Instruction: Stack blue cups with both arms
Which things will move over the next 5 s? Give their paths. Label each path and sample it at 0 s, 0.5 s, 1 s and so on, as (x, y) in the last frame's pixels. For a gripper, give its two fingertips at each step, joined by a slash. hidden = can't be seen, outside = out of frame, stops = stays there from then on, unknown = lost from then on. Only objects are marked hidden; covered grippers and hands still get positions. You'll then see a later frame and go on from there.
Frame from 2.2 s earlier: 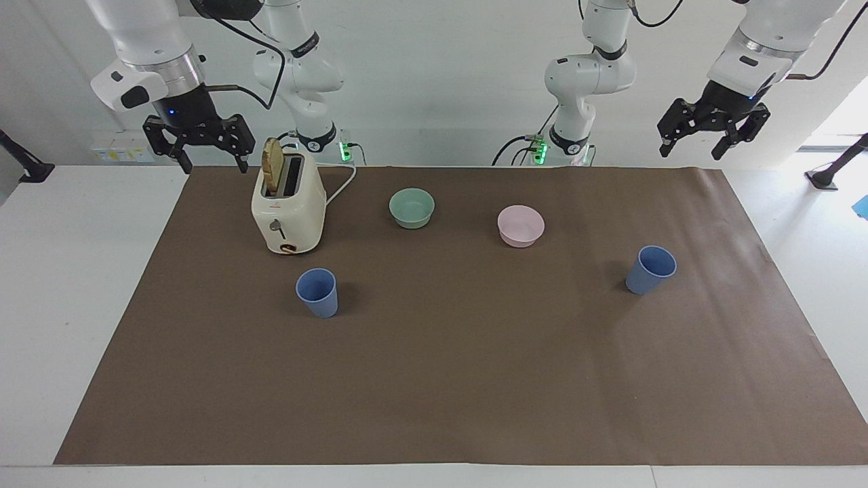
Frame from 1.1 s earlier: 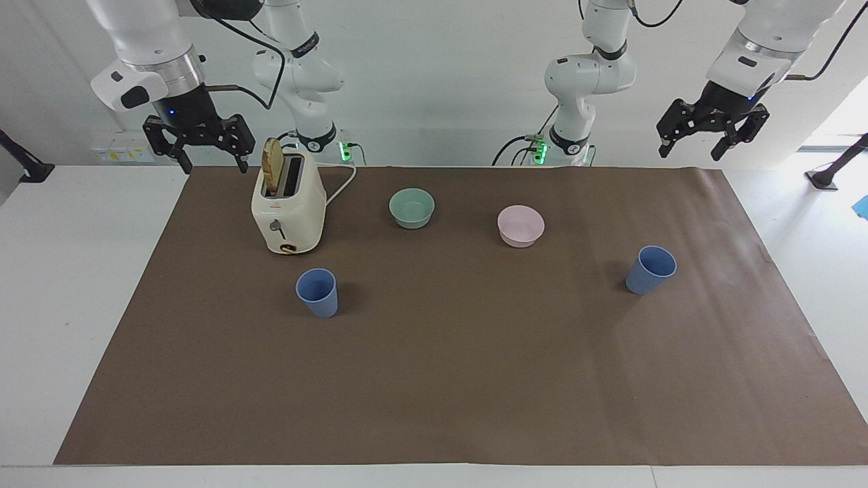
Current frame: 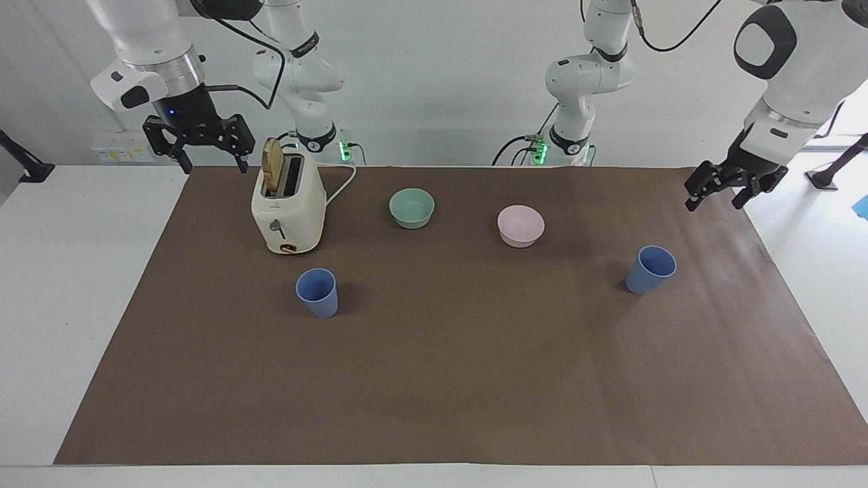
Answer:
blue cup: (651, 270) (651, 270) (651, 270) (651, 270) (651, 270) (650, 273) (595, 272) (526, 271) (478, 277) (474, 281) (475, 283)
robot's left gripper: (695, 211)/(738, 208) (675, 250)/(713, 247) (670, 261)/(707, 258) (661, 268)/(697, 266) (661, 270)/(681, 269) (672, 274)/(674, 274) (615, 272)/(616, 272) (525, 264)/(527, 264) (493, 276)/(495, 275) (488, 279)/(489, 279) (481, 281)/(498, 279)

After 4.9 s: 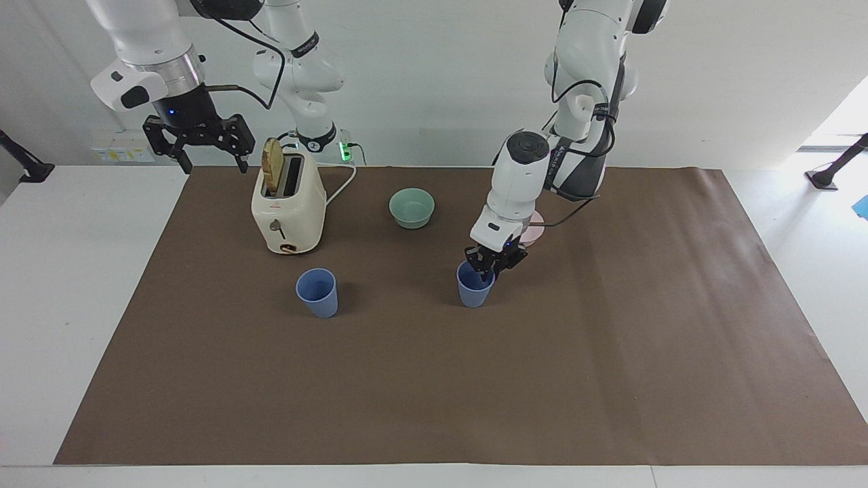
blue cup: (317, 293) (317, 293) (317, 293) (317, 293) (317, 293) (317, 293) (317, 293) (317, 293) (319, 291) (355, 272) (436, 248)
robot's left gripper: (484, 281)/(494, 280) (481, 282)/(518, 278) (548, 266)/(588, 261) (602, 244)/(646, 244) (635, 216)/(680, 218) (652, 165)/(702, 167) (654, 153)/(705, 154) stops
robot's right gripper: (191, 170)/(242, 169) (191, 170)/(242, 169) (193, 171)/(245, 170) (214, 211)/(262, 210) (248, 273)/(292, 269) (273, 289)/(314, 283) (275, 289)/(314, 283) (289, 292)/(303, 290) (297, 290)/(300, 290) (332, 268)/(335, 267) (414, 241)/(417, 241)

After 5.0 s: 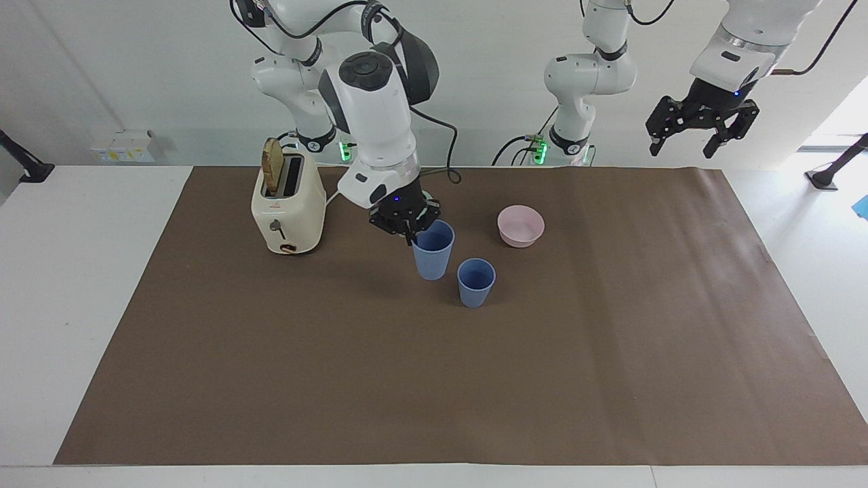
blue cup: (433, 249) (468, 237) (479, 241) (481, 251) (478, 257) (476, 264) (476, 277) stops
robot's right gripper: (410, 243)/(412, 243) (446, 232)/(448, 231) (462, 235)/(464, 234) (460, 249)/(463, 248) (456, 252)/(459, 251) (455, 261)/(458, 260) (447, 268)/(467, 265) (428, 270)/(469, 263) (358, 253)/(403, 250) (268, 214)/(317, 212) (224, 188)/(276, 188)

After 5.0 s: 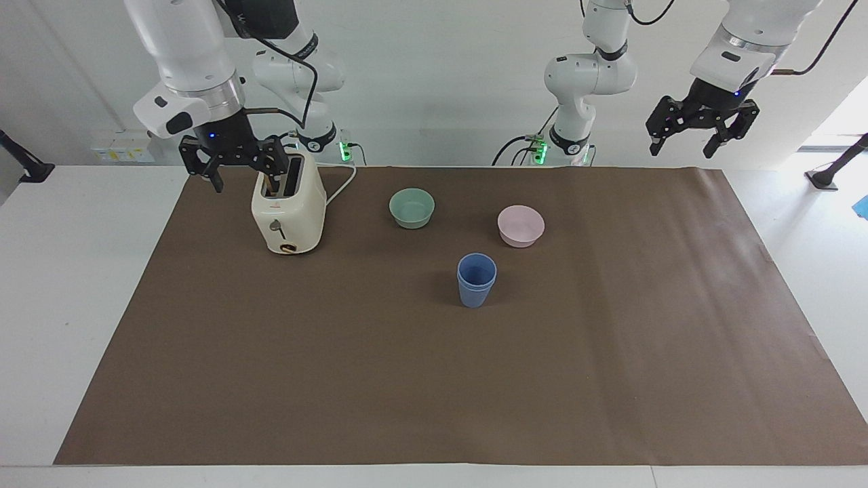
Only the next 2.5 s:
robot's right gripper: (221, 188)/(273, 188) (193, 190)/(244, 192) (195, 191)/(246, 192) (196, 191)/(247, 192) (196, 187)/(247, 188) (197, 172)/(248, 174)

